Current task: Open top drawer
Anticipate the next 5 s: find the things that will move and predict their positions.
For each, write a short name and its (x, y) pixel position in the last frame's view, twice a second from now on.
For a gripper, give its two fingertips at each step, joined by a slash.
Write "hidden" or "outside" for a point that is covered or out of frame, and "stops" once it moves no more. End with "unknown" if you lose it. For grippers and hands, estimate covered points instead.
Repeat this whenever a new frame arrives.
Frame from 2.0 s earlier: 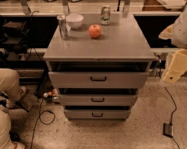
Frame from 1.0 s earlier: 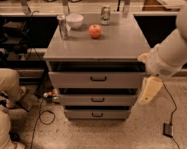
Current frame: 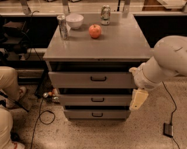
gray top drawer: (98, 75) (98, 75) (98, 75) (98, 75) (98, 75) (99, 78) (99, 82) (99, 79) (98, 76) stops
robot gripper with yellow fingers: (129, 70)/(131, 110) (131, 70)/(132, 105) (132, 70)/(132, 101) (128, 68)/(128, 97) (125, 69)/(125, 94) (128, 74)/(126, 88) (134, 83)/(132, 90) (133, 83)/(132, 87) (136, 87)/(136, 90) (134, 86)/(133, 90) (129, 86)/(129, 93)

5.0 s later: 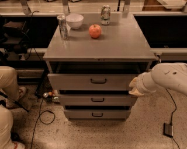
gray top drawer: (98, 76) (98, 76) (98, 76) (98, 76) (98, 76) (98, 77) (98, 77) (99, 78) (99, 79) (99, 81) (99, 82)
robot gripper with yellow fingers: (129, 86)/(129, 93) (129, 75)/(128, 99) (128, 69)/(127, 101) (125, 70)/(124, 98) (124, 71)/(122, 92) (124, 73)/(122, 85) (124, 73)/(122, 85) (125, 76)/(124, 86) (125, 77)/(125, 86) (128, 81)/(127, 90) (128, 83)/(128, 91)

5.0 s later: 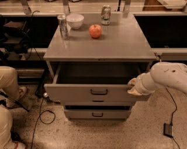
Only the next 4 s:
gray top drawer: (99, 82) (99, 85) (100, 87) (99, 88) (99, 90) (99, 92) stops
robot gripper with yellow fingers: (128, 83)/(128, 91) (131, 89)/(131, 97) (134, 92)/(134, 100) (135, 95)/(135, 103) (138, 98)/(138, 106) (144, 102)/(143, 110) (143, 101)/(143, 108) (145, 99)/(142, 111) (149, 95)/(141, 120)

